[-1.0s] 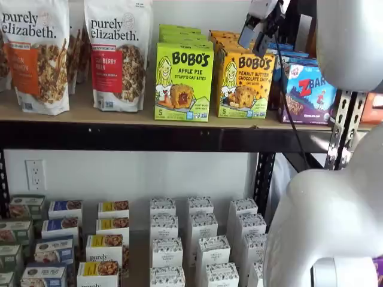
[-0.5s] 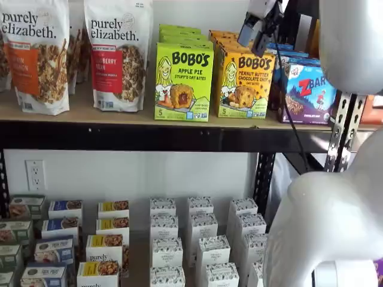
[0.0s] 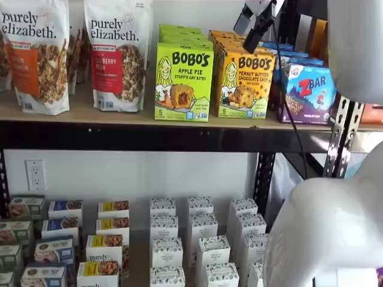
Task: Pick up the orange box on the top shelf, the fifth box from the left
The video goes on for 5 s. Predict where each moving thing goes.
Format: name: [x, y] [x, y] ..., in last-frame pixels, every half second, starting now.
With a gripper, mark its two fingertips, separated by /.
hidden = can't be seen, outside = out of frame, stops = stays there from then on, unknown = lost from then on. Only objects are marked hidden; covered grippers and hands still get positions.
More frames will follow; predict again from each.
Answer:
robot gripper: [248, 51]/[239, 33] [252, 52]/[245, 30] [254, 52]/[246, 31] [256, 54]/[248, 35] [261, 57]/[251, 40] [263, 62]/[251, 48] [261, 70]/[250, 52] [260, 77]/[250, 57] [258, 83]/[250, 63] [256, 84]/[250, 65] [255, 83]/[250, 66]

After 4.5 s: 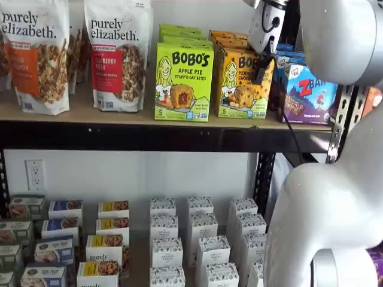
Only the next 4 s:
orange Bobo's peanut butter box: [245, 83] [245, 83] [244, 83] [245, 83] [246, 83] [247, 83] [251, 84] [257, 88] [262, 92]
robot gripper: [256, 84]/[250, 65] [255, 83]/[250, 66] [255, 82]/[250, 68] [255, 81]/[251, 69] [256, 80]/[253, 68] [257, 79]/[254, 67] [262, 79]/[258, 68] [269, 84]/[265, 71] [274, 88]/[269, 75]

